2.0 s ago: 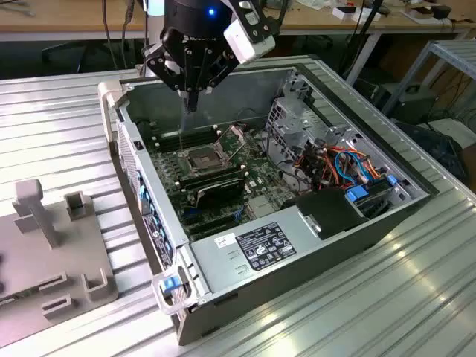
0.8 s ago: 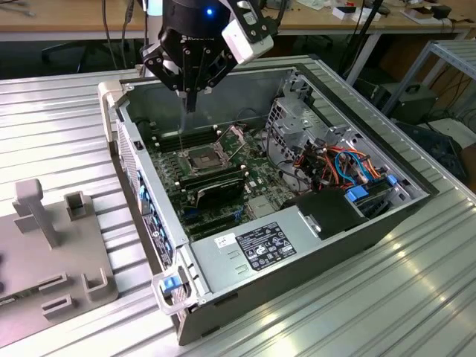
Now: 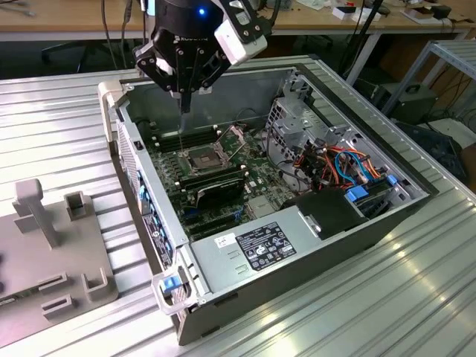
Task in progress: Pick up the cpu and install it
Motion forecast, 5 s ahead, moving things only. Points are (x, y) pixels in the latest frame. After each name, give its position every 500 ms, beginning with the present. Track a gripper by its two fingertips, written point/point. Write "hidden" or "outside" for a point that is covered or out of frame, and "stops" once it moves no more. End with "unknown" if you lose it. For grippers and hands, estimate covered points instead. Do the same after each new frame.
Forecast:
gripper: (184, 110)/(184, 110) (180, 110)/(180, 110) (177, 111)/(177, 111) (172, 112)/(172, 112) (170, 112)/(170, 112) (169, 112)/(169, 112) (168, 113)/(167, 113) (166, 113)/(166, 113) stops

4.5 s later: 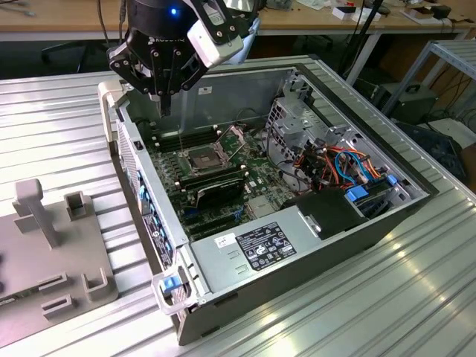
gripper: (165, 113)/(164, 113) (163, 113)/(162, 113) (162, 114)/(161, 114) (160, 114)/(160, 114) (160, 114)/(160, 114) (158, 114)/(158, 114) (152, 115)/(152, 115) (146, 116)/(146, 116) (140, 117)/(140, 117) stops

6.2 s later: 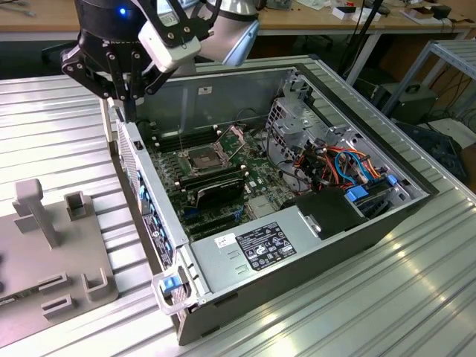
gripper: (132, 118)/(131, 119) (127, 119)/(126, 119) (122, 120)/(121, 120) (114, 121)/(114, 121) (114, 121)/(113, 122) (114, 122)/(113, 122) (111, 122)/(111, 122) (109, 122)/(108, 122) (108, 122)/(108, 123) (107, 123)/(106, 123) (104, 123)/(104, 123)

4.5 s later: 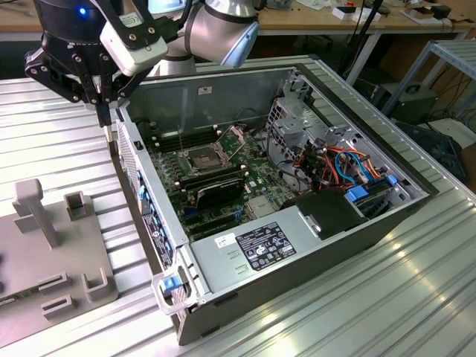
gripper: (107, 123)/(106, 123) (104, 123)/(104, 123) (102, 124)/(102, 124) (102, 124)/(101, 124) (100, 124)/(100, 124) (96, 124)/(96, 124) (87, 126)/(87, 126) (81, 127)/(81, 127) (74, 128)/(73, 128) (68, 129)/(68, 129) (64, 130)/(64, 130)

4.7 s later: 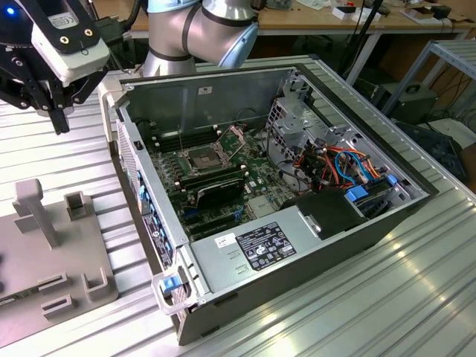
gripper: (66, 130)/(65, 130) (64, 130)/(63, 130) (60, 131)/(59, 131) (55, 131)/(55, 131) (51, 132)/(50, 132) (44, 133)/(44, 133) (39, 134)/(38, 134) (34, 135)/(33, 135) (28, 136)/(28, 136) (21, 137)/(21, 137) (12, 139)/(12, 139)

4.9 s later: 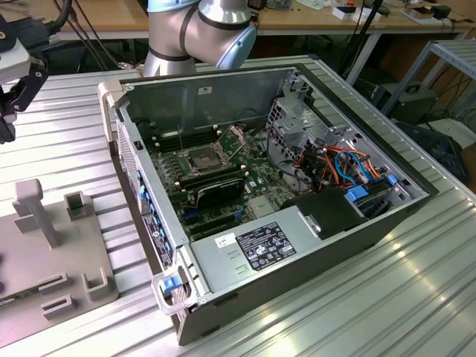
gripper: (15, 138)/(14, 138) (5, 141)/(4, 141) outside outside outside outside outside outside outside outside outside

